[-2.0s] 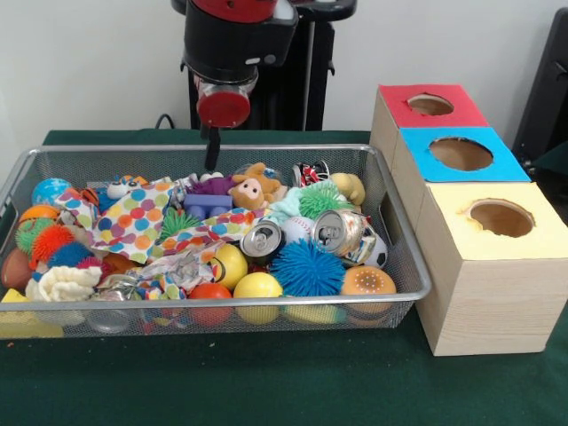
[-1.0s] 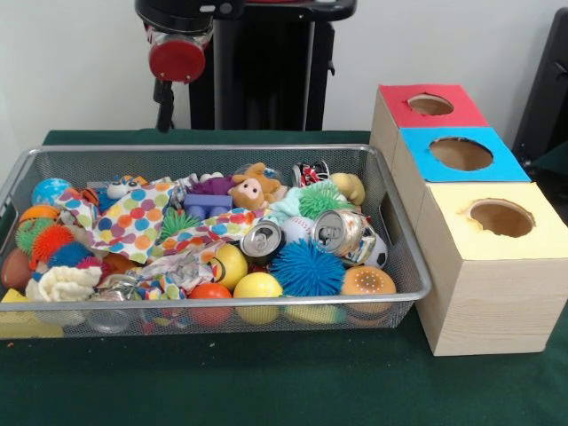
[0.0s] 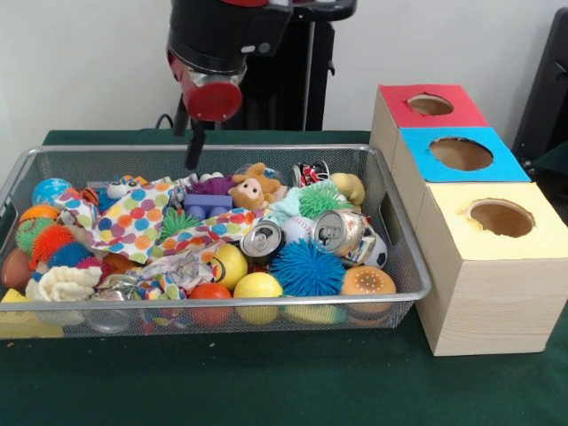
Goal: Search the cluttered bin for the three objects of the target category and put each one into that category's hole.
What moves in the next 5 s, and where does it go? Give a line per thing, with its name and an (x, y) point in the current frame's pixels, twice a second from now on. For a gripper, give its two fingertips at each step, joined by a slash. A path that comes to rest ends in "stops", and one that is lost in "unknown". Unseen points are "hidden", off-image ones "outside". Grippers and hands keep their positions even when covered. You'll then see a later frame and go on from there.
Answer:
gripper: (181, 155)/(171, 131) (209, 166)/(197, 141) (232, 173)/(218, 148) (238, 176)/(225, 152) (239, 183)/(228, 159) (247, 191)/(237, 167) (249, 182)/(239, 160) (229, 156)/(223, 135) (204, 139)/(201, 121) (199, 153)/(196, 135) (206, 162)/(202, 144)

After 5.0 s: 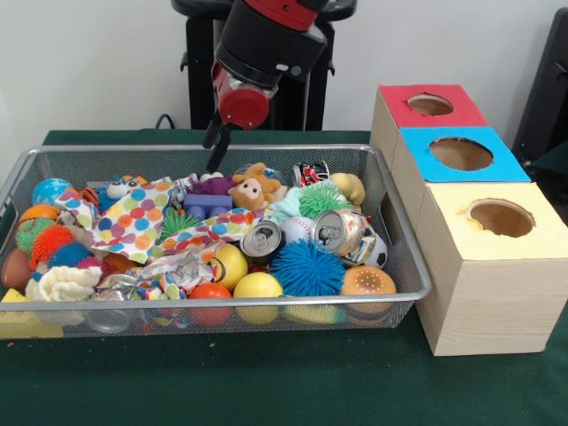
gripper: (206, 162)/(202, 144) (220, 170)/(215, 152) (235, 179)/(229, 161) (238, 181)/(233, 164) (225, 171)/(222, 154) (223, 163)/(221, 147) (225, 163)/(223, 148) (231, 160)/(228, 144) (234, 163)/(231, 148) (235, 176)/(232, 161) (236, 178)/(234, 165)

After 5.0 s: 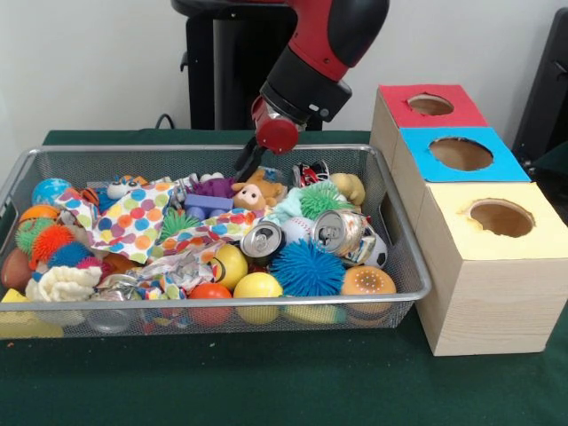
gripper: (236, 178)/(234, 165) (241, 176)/(239, 164) (245, 176)/(244, 164) (243, 177)/(242, 165) (242, 177)/(241, 165) (241, 177)/(240, 166) (242, 178)/(240, 166) (246, 178)/(243, 166) (252, 179)/(249, 167) (249, 173)/(248, 173) (249, 173)/(249, 172)

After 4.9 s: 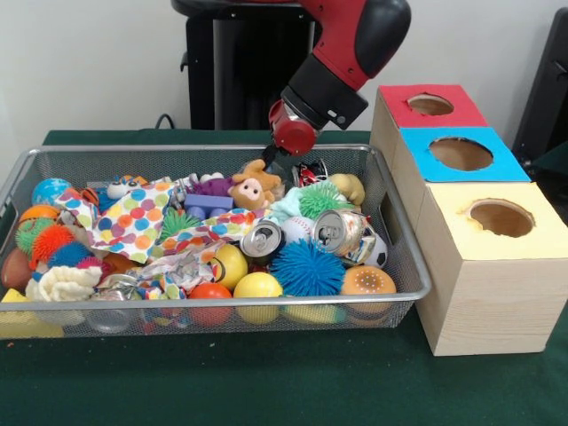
crushed clear plastic bottle: (268, 178) (273, 157) (273, 138) (238, 122) (248, 92) (250, 82) (245, 74) (240, 63) (234, 52) (223, 37) (217, 37)
gripper: (249, 173)/(248, 173) (258, 152)/(258, 151) (260, 126)/(260, 125) (224, 111)/(224, 110) (233, 84)/(233, 83) (236, 72)/(236, 71) (230, 65)/(230, 63) (225, 55)/(225, 53) (219, 42)/(219, 41) (209, 27)/(208, 25) (204, 29)/(203, 27)

